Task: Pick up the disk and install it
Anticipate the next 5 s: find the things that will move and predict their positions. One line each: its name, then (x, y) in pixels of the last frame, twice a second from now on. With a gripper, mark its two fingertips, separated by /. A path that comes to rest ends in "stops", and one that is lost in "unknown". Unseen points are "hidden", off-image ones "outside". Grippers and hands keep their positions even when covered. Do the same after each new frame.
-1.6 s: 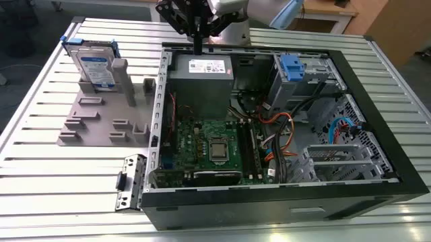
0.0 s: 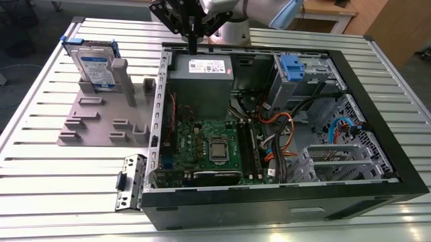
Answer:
gripper: (194, 51)/(194, 51) (191, 51)/(191, 51) (189, 51)/(189, 51) (187, 51)/(187, 51) (185, 51)/(184, 51) (182, 51)/(182, 51) (180, 51)/(180, 51) (177, 51)/(177, 51) (175, 51)/(175, 51) (172, 51)/(172, 51) (170, 50)/(170, 50)

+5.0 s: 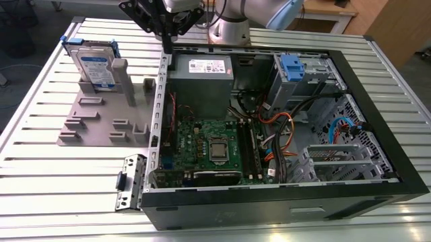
gripper: (170, 50)/(170, 50) (168, 50)/(168, 50) (166, 50)/(166, 50) (163, 50)/(163, 50) (161, 50)/(161, 50) (159, 50)/(159, 50) (156, 50)/(156, 50) (154, 50)/(154, 50) (152, 50)/(152, 50) (150, 50)/(149, 50) (147, 50)/(147, 50)

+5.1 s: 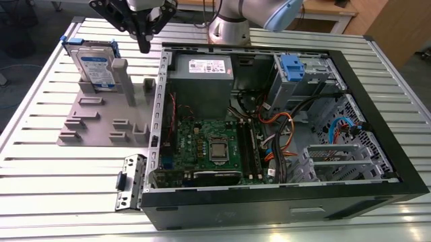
gripper: (147, 50)/(147, 50) (145, 50)/(145, 50) (143, 50)/(143, 50) (141, 50)/(141, 50) (139, 50)/(138, 50) (136, 49)/(136, 49) (134, 49)/(134, 49) (132, 49)/(132, 49) (130, 49)/(130, 49) (128, 49)/(128, 49) (125, 49)/(125, 49)

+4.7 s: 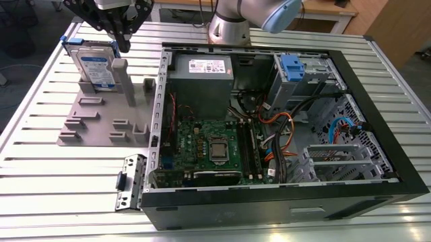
gripper: (127, 49)/(127, 49) (124, 49)/(124, 49) (121, 49)/(121, 49) (119, 49)/(119, 49) (116, 49)/(116, 49) (114, 49)/(114, 49) (111, 49)/(111, 49) (109, 49)/(109, 49) (107, 49)/(107, 49) (104, 49)/(104, 49) (100, 49)/(100, 49)

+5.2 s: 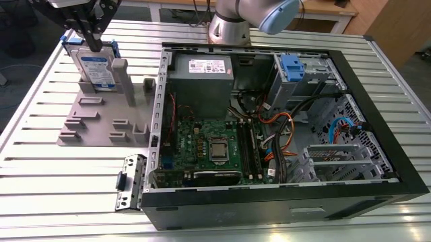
gripper: (99, 49)/(98, 49) (95, 49)/(95, 49) (90, 50)/(90, 50) (90, 50)/(89, 50) (90, 51)/(90, 51) (90, 51)/(89, 51) (89, 52)/(89, 52) (88, 53)/(88, 53) stops

